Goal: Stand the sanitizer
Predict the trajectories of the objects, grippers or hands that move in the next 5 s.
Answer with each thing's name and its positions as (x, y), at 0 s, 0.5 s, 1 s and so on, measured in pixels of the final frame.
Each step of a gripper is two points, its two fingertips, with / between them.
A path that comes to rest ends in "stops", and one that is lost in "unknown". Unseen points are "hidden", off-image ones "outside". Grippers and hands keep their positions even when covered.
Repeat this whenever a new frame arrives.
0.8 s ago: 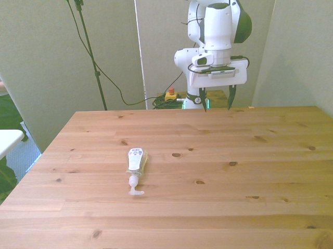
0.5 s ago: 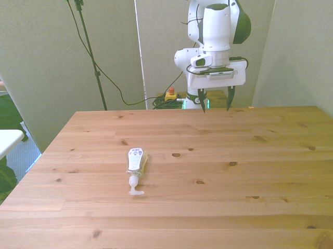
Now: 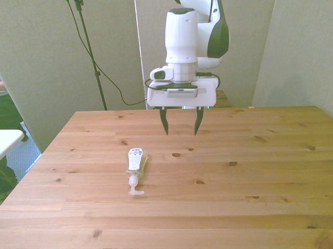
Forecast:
clear sanitizer pump bottle: (136, 168) (136, 168) (136, 168) (136, 168) (136, 168) (137, 168) (138, 169) (143, 173) (161, 170) (167, 160) (181, 158)
robot gripper: (168, 135)/(195, 135) (141, 168)/(171, 169) (128, 187)/(159, 189) (123, 192)/(153, 194) (124, 195)/(147, 197) (128, 196)/(146, 197) (132, 196)/(148, 198) (133, 200)/(150, 202) (152, 180)/(170, 182) (160, 157)/(176, 160) (176, 146)/(193, 150)

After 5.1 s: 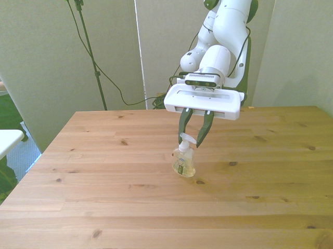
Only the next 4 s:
robot gripper: (180, 145)/(197, 148) (184, 142)/(201, 145) (185, 141)/(202, 142) (183, 139)/(206, 141) (177, 139)/(207, 142) (173, 136)/(205, 140) (170, 136)/(204, 137) (175, 135)/(212, 133) (205, 131)/(243, 126)

